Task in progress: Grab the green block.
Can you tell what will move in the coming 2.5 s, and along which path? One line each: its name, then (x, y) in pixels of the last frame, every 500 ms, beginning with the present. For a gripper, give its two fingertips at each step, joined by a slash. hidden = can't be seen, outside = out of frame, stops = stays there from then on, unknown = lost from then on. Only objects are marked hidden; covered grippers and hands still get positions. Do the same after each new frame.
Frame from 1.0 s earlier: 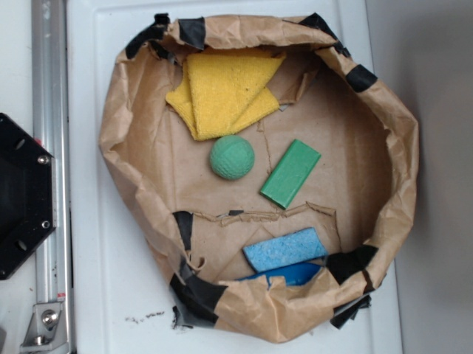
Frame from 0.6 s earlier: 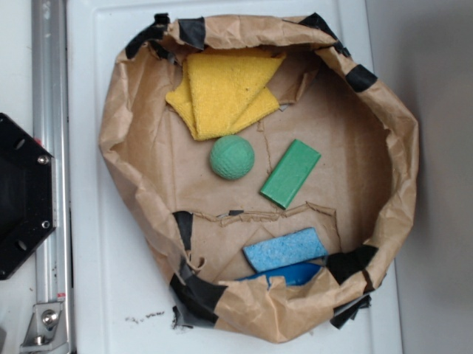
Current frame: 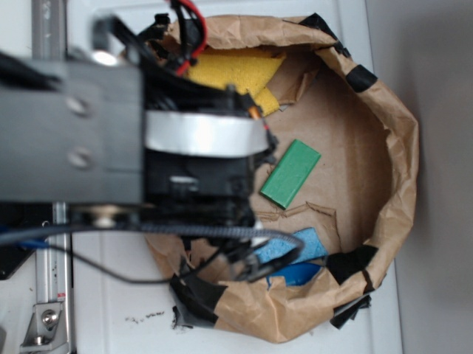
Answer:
green block: (290, 174) (290, 174) (290, 174) (282, 168) (272, 172) (251, 177)
green ball: hidden hidden (241, 149) (250, 145) (245, 148) (231, 155)
black robot gripper: (238, 215)/(222, 125) (291, 205)/(268, 129) (298, 192)/(268, 131) (296, 182)/(271, 150) (285, 186)/(260, 154) (265, 192)/(239, 158)

